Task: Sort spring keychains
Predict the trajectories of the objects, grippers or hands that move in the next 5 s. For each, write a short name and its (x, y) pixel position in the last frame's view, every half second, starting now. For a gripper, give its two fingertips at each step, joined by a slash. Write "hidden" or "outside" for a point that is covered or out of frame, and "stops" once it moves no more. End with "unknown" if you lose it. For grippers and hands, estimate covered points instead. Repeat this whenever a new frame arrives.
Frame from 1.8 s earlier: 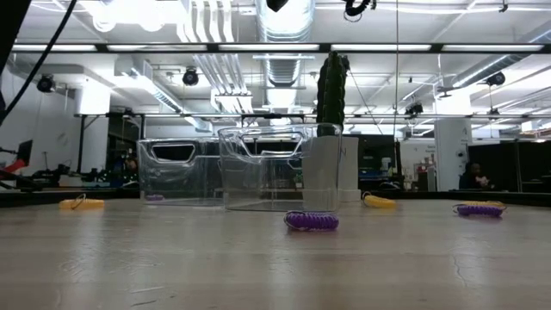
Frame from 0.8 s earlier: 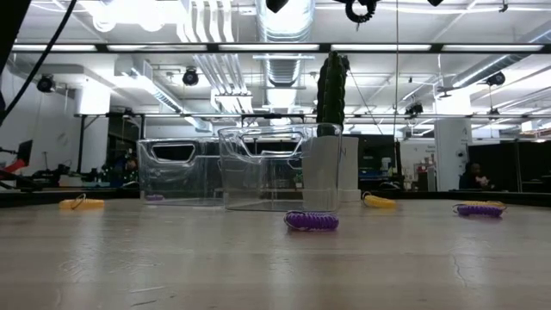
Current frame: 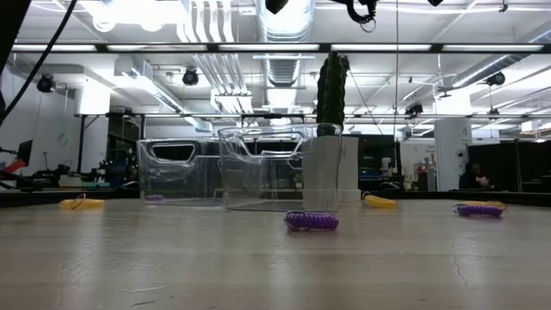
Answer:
robot's left gripper: (345, 4)/(348, 1) (332, 14)/(344, 3) (276, 5)/outside (202, 50)/(212, 41) (185, 55)/(192, 43) (179, 62)/(185, 50) stops
robot's right gripper: (357, 3)/(358, 4) (362, 5)/(363, 6) (402, 21)/(403, 22) outside outside outside outside (480, 77)/(483, 81) (467, 99)/(480, 107) (460, 140)/(494, 140) (470, 171)/(502, 165)

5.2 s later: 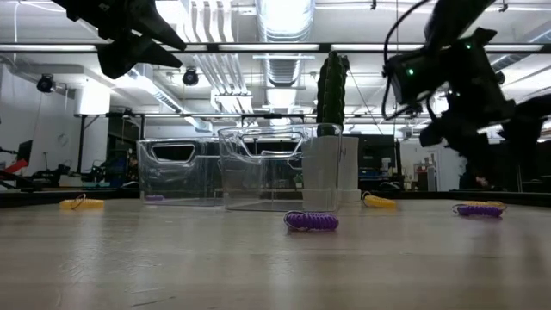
yellow spring keychain: (483, 206) (474, 199) (474, 201) (474, 203) (474, 205) (441, 174) (347, 83) (279, 52) (252, 39) (225, 26) (209, 18)
robot's left gripper: (179, 61)/(184, 46) (179, 60)/(183, 46) (179, 60)/(183, 46) (179, 60)/(183, 46) (179, 60)/(184, 46) (179, 60)/(184, 46) (182, 56)/(186, 42) (192, 35)/(194, 20) (193, 34)/(195, 22) (202, 21)/(204, 7) (208, 32)/(210, 27)
robot's right gripper: (495, 184)/(529, 175) (487, 209)/(525, 206) (473, 196)/(509, 197) (471, 215)/(503, 214) (479, 212)/(486, 212) (446, 174)/(447, 175) (357, 77)/(357, 78) (273, 41)/(274, 42) (223, 21)/(223, 21) (220, 16)/(220, 16) (218, 13)/(219, 14)

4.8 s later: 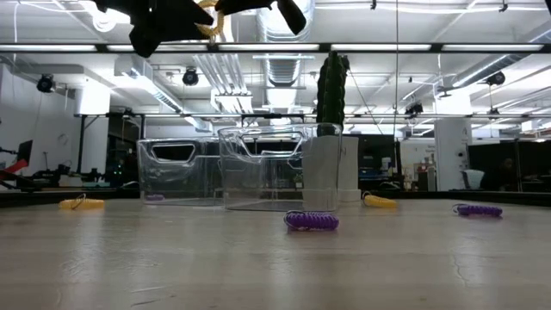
yellow spring keychain: (209, 18) (208, 19) (201, 29) (203, 88) (208, 137) (211, 165) (211, 168) stops
robot's left gripper: (207, 34)/(210, 22) (209, 31)/(209, 29) (200, 36)/(201, 34) (201, 87)/(202, 86) (208, 148)/(210, 148) (203, 171)/(206, 171) stops
robot's right gripper: (219, 14)/(219, 14) (214, 9)/(216, 12) (232, 32)/(244, 45) outside/(253, 11) outside stops

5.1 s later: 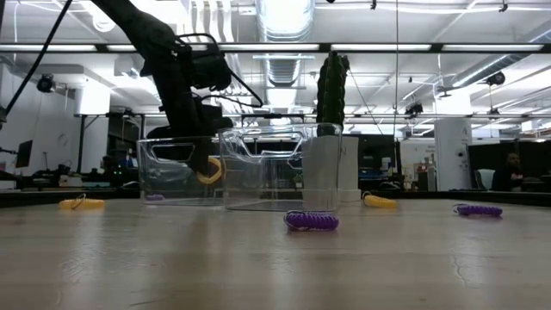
yellow spring keychain: (209, 170) (209, 170) (209, 170) (212, 191) (213, 199) stops
robot's left gripper: (202, 172)/(204, 172) (202, 172)/(204, 172) (202, 171)/(205, 171) (198, 170)/(212, 169) (190, 169)/(219, 168) (193, 170)/(223, 165) (161, 103)/(191, 98) (77, 99)/(112, 99) (64, 152)/(87, 153) (90, 172)/(105, 174) (81, 194)/(93, 196)

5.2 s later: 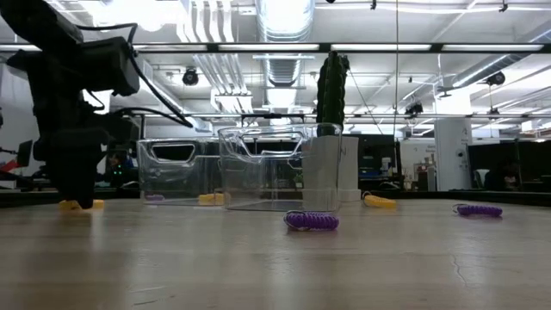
yellow spring keychain: (82, 203) (81, 203) (80, 203) (80, 203) (72, 204) (60, 185) (132, 98) (210, 76) (209, 131) (204, 158) (200, 173)
robot's left gripper: (78, 205)/(90, 207) (75, 206)/(99, 205) (76, 205)/(104, 204) (75, 205)/(102, 205) (64, 214)/(74, 216) (73, 190)/(73, 190) (147, 79)/(147, 79) (211, 63)/(211, 63) (216, 136)/(216, 136) (210, 152)/(210, 152) (206, 162)/(206, 162)

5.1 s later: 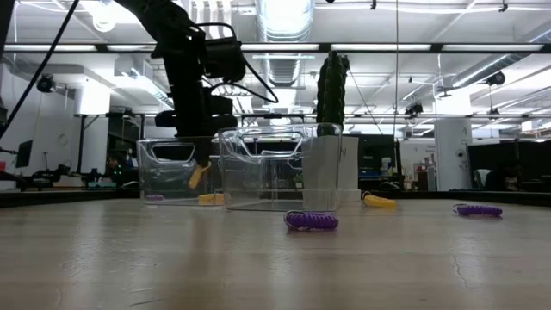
yellow spring keychain: (199, 175) (206, 175) (221, 191) stops
robot's left gripper: (204, 164)/(204, 164) (212, 162)/(212, 162) (209, 166)/(215, 166) (214, 145)/(222, 144) (196, 85)/(204, 82) (167, 80)/(170, 79) (157, 96)/(159, 96) (145, 89)/(146, 89) (138, 84)/(140, 82) (129, 89)/(130, 87) (127, 86)/(127, 84)
robot's right gripper: outside outside outside outside outside outside outside/(267, 5) (373, 58)/(380, 60) (387, 87)/(392, 87) (407, 127)/(411, 125) (401, 162)/(406, 160)

